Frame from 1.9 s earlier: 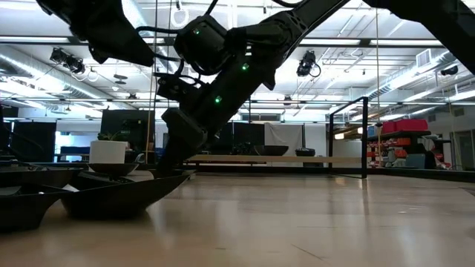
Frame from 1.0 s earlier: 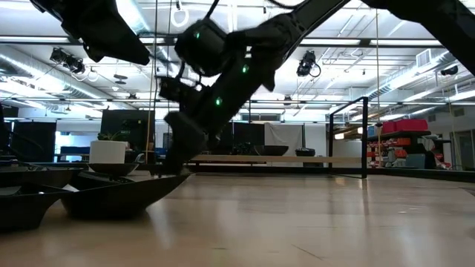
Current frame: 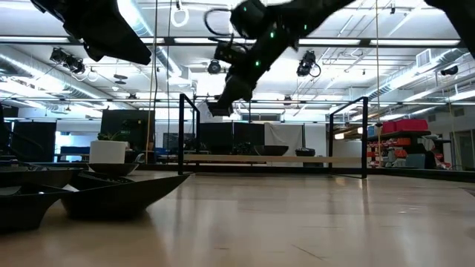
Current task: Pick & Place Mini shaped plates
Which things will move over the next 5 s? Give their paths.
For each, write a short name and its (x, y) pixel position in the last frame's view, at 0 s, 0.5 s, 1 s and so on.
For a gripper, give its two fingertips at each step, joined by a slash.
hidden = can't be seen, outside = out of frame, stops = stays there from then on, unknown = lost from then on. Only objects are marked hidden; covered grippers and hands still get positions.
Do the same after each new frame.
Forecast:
black rectangular mini dish: (220, 109) (220, 132) (223, 150) stops
robot's left gripper: (149, 61)/(149, 55) (151, 60)/(151, 54) (151, 60)/(151, 54) (150, 60)/(151, 55) (150, 61)/(151, 55) (153, 60)/(154, 55) (156, 63)/(158, 58) stops
robot's right gripper: (217, 105)/(217, 105) (216, 124)/(216, 124) (224, 136)/(224, 135) (224, 136)/(227, 134) (228, 81)/(230, 84) (248, 41)/(247, 43) (332, 109)/(327, 121) (472, 62)/(439, 103) outside outside outside

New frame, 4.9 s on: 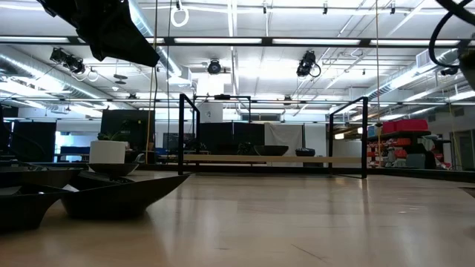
black rectangular mini dish: (473, 193) (453, 197) (445, 199) stops
small round black dish: hidden (470, 186) (467, 190) (464, 193) (463, 194) (456, 181) (405, 107) (269, 70) (283, 100) (297, 129) (305, 148)
robot's right gripper: outside outside outside outside outside (470, 203)/(467, 207) (349, 54)/(349, 56) (267, 71)/(267, 71) (298, 121)/(298, 121) (298, 133)/(299, 133) (298, 135)/(302, 135)

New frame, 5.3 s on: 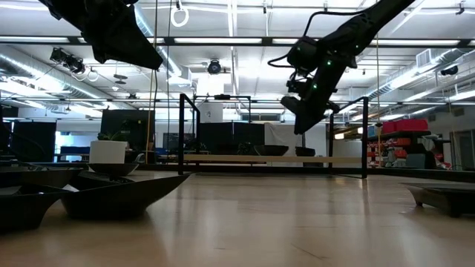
robot's right gripper: (295, 133)/(299, 133) (293, 142)/(293, 142) (296, 146)/(296, 146) (298, 147)/(298, 147) (296, 145)/(296, 145) (301, 148)/(301, 148) (303, 145)/(303, 145) (304, 152)/(304, 152) (301, 151)/(301, 151) (298, 132)/(298, 132) (284, 110)/(284, 110)

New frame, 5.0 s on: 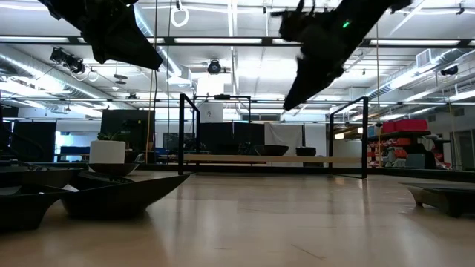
black oval mini dish: (31, 182) (31, 182) (31, 182) (31, 182) (22, 174) (53, 130) (158, 114) (223, 165) (241, 173) stops
robot's left gripper: (159, 66)/(161, 62) (141, 83)/(138, 77) outside outside outside (11, 116)/(11, 115) (176, 116)/(176, 115) (224, 153)/(224, 153) (237, 160)/(239, 159) (211, 132)/(215, 125) (168, 145)/(167, 139)
robot's right gripper: (284, 110)/(284, 110) (292, 43)/(292, 46) (296, 76)/(296, 78) (292, 92)/(293, 95) (291, 91)/(292, 93) (290, 91)/(291, 94) (287, 92)/(288, 94) (287, 91)/(287, 94) (287, 93)/(288, 95) (276, 107)/(277, 113) (251, 162)/(244, 153)

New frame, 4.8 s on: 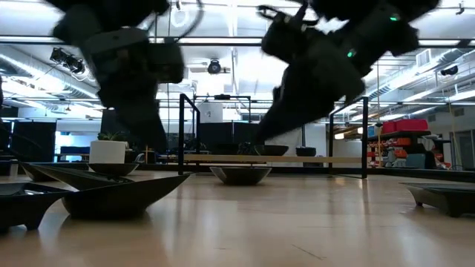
black oval mini dish: (240, 175) (240, 175) (240, 175) (242, 141) (250, 104) (268, 125) (272, 143) (272, 147) stops
robot's left gripper: (161, 152)/(161, 146) (171, 137)/(172, 133) (174, 133)/(176, 129) (174, 132)/(176, 129) (175, 131)/(178, 127) (176, 130)/(178, 126) (176, 129)/(179, 125) (178, 130)/(180, 126) (177, 130)/(180, 127) (106, 140)/(98, 135) (54, 146)/(56, 149)
robot's right gripper: (251, 136)/(250, 138) (246, 169)/(240, 159) (246, 171)/(244, 169) (243, 141)/(243, 141) (247, 77)/(247, 77) (267, 124)/(267, 124) (272, 134)/(272, 134) (268, 130)/(270, 128) (245, 85)/(245, 89) (250, 24)/(250, 27) (252, 49)/(253, 51)

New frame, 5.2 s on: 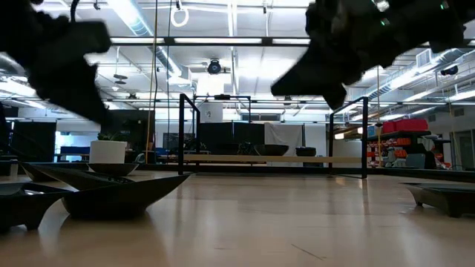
black rectangular mini dish: (445, 199) (445, 199) (445, 199) (388, 160) (317, 111) (257, 98) (232, 115) (229, 134) (228, 144) (225, 148) (225, 148)
robot's left gripper: (102, 128)/(107, 126) (149, 96)/(154, 91) (151, 97)/(157, 92) (151, 97)/(157, 92) (152, 96)/(158, 91) (154, 99)/(161, 95) stops
robot's right gripper: (270, 85)/(271, 88) (410, 147)/(398, 159) (440, 163)/(422, 167) (456, 193)/(445, 194) (328, 107)/(327, 107) (240, 71)/(240, 71) (233, 116)/(233, 116) (233, 127)/(233, 127) (231, 130)/(232, 130) (232, 126)/(234, 127) (244, 135)/(244, 135)

